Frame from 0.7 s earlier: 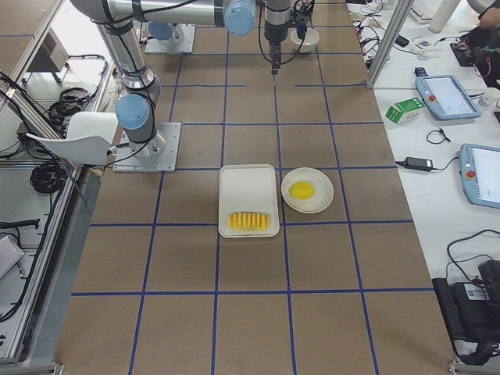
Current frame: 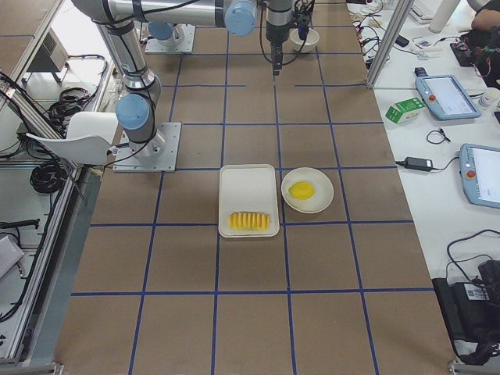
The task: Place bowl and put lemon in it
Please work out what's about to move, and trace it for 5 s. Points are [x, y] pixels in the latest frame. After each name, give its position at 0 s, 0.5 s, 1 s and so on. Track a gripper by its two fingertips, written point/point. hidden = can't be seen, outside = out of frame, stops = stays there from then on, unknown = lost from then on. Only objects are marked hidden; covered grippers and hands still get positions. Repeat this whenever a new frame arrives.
yellow lemon: [302, 190] [302, 190] [302, 190] [301, 190] [301, 189] [301, 163] [300, 132] [300, 102] [299, 89] [298, 77] [293, 71]
white bowl: [305, 40] [305, 40] [305, 40] [305, 40] [305, 40] hidden hidden hidden hidden [277, 76] [277, 76]
right gripper: [276, 76]/[276, 71] [287, 122]/[287, 114] [299, 167]/[298, 158] [304, 191]/[303, 181] [303, 195]/[302, 185] [303, 169]/[302, 159] [303, 138]/[302, 128] [303, 108]/[301, 99] [302, 94]/[301, 86] [301, 82]/[299, 74] [295, 76]/[294, 68]
left gripper: outside outside outside outside [301, 36]/[300, 31] outside outside outside outside [277, 69]/[277, 66] outside

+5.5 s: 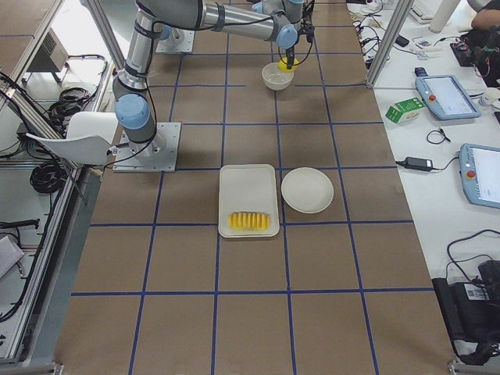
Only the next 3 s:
yellow lemon: [287, 65] [281, 71] [277, 76] stops
right gripper: [289, 69]/[288, 62] [283, 74]/[282, 68] [280, 74]/[279, 68] [284, 62]/[283, 56] [284, 59]/[283, 53] [282, 62]/[281, 55] [280, 64]/[279, 58]

